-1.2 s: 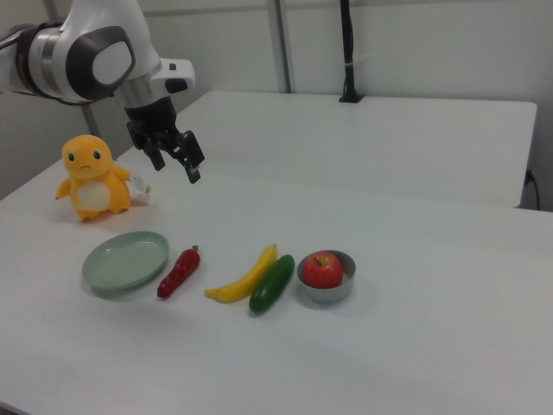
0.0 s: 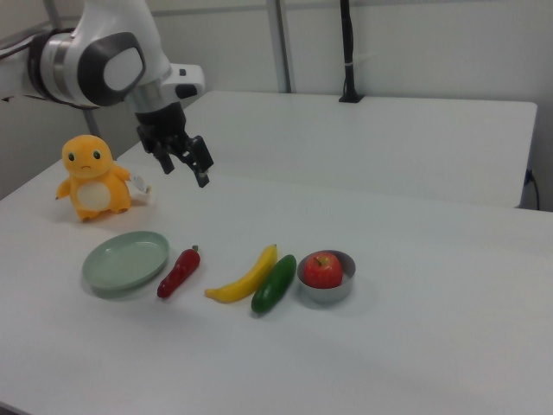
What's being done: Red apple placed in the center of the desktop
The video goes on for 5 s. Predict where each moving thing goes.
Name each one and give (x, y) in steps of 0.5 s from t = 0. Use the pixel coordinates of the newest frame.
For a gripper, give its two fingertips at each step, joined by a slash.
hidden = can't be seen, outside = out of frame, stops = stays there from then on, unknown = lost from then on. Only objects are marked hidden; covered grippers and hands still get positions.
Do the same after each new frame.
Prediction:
red apple: (322, 272) (322, 272) (322, 272) (322, 272) (322, 272) (322, 272) (324, 266) (327, 256) (310, 247) (259, 241) (208, 236)
gripper: (205, 184)/(173, 173) (262, 190)/(230, 179) (293, 203)/(260, 192) (320, 236)/(286, 225) (333, 263)/(298, 252) (339, 270)/(305, 259) (339, 274)/(312, 266) (339, 270)/(315, 263) (333, 232)/(309, 225) (261, 218)/(236, 213) (220, 232)/(195, 228)

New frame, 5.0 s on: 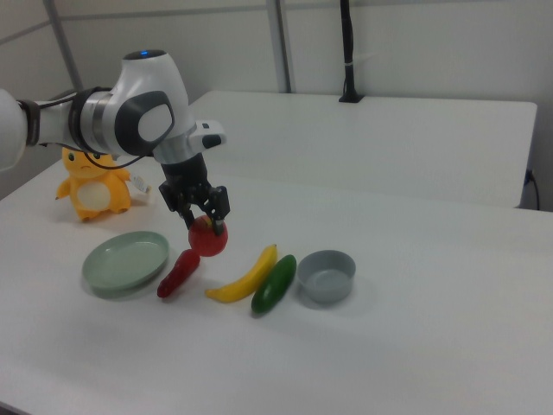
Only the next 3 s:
red apple: (208, 236) (210, 249) (211, 258) (210, 264) (210, 270) stops
gripper: (220, 232)/(195, 228) (222, 252)/(198, 248) (224, 253)/(199, 249) (223, 260)/(199, 257) (229, 260)/(195, 257) (220, 229)/(186, 225) (197, 180)/(166, 168)

